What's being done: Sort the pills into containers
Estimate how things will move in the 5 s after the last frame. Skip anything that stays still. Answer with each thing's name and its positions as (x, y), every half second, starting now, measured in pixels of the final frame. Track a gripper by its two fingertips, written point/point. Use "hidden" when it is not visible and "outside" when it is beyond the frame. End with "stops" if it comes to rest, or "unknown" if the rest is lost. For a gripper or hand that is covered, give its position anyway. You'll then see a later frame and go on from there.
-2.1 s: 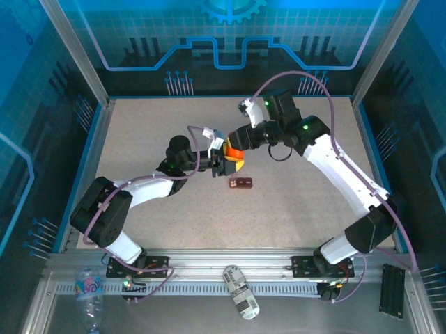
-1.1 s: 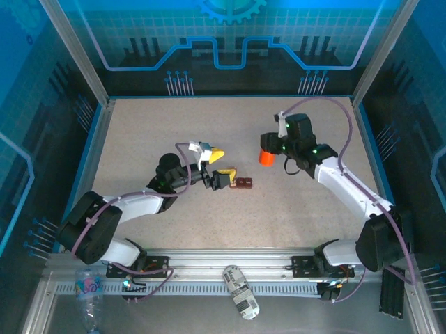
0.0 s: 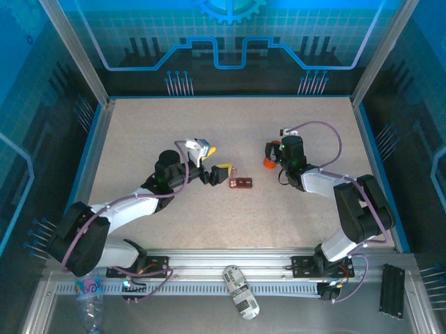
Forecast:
robot's left gripper: (215, 150)/(230, 165) (214, 150)/(230, 165) (214, 150)/(229, 165) (212, 145)/(229, 159) (210, 141)/(228, 153) (207, 136)/(227, 146) (209, 131)/(228, 137) (222, 145)/(222, 145) (224, 151)/(224, 151) (228, 153)/(228, 153) (231, 157)/(231, 157)
robot's right gripper: (270, 145)/(281, 146) (265, 148)/(276, 148) (261, 154)/(278, 152) (259, 123)/(278, 120) (255, 144)/(276, 140) (252, 151)/(275, 147) (246, 168)/(263, 166) (247, 182)/(262, 182) stops

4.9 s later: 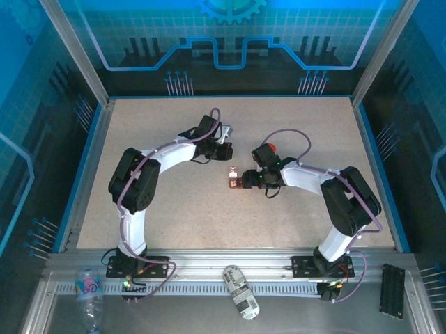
robot's left gripper: (230, 156)/(231, 156) (231, 160)/(231, 161) (231, 163)/(231, 163) (232, 166)/(233, 167) (232, 170)/(232, 170) (227, 166)/(227, 166) (225, 168)/(225, 168) (227, 172)/(227, 172) (220, 175)/(220, 175) (217, 176)/(217, 176) (222, 181)/(222, 181)

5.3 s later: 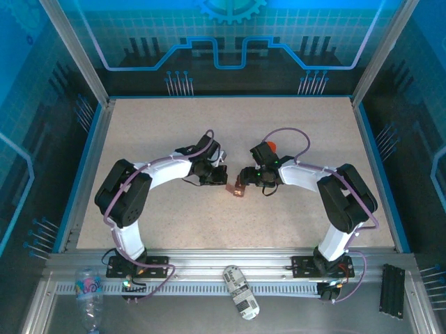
robot's left gripper: (225, 183)/(225, 183) (231, 187)/(231, 187) (236, 191)/(236, 191) (240, 195)/(240, 195) (239, 195)/(240, 195) (241, 193)/(241, 193) (243, 192)/(243, 192) (242, 190)/(243, 190) (243, 190)/(243, 190) (242, 181)/(249, 184) (213, 151)/(236, 155)
robot's right gripper: (244, 180)/(260, 181) (244, 180)/(260, 181) (244, 179)/(259, 181) (242, 179)/(258, 181) (242, 179)/(257, 180) (242, 178)/(258, 180) (243, 178)/(258, 180) (243, 177)/(258, 180) (244, 177)/(259, 179) (242, 177)/(257, 179) (239, 156)/(256, 158)

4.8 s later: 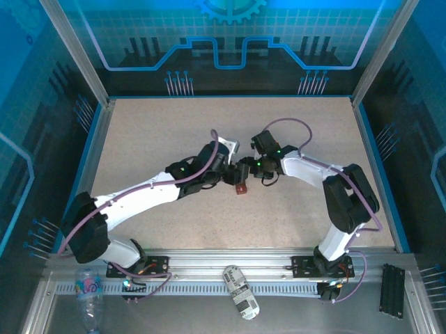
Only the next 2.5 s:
robot's left gripper: (232, 166)/(246, 169) (185, 135)/(211, 138) (138, 144)/(165, 143) (143, 157)/(167, 157) stops
robot's right gripper: (240, 172)/(256, 174) (257, 132)/(279, 136) (305, 141)/(328, 150) (306, 163)/(330, 168) (289, 159)/(312, 156) (287, 158)/(311, 155)

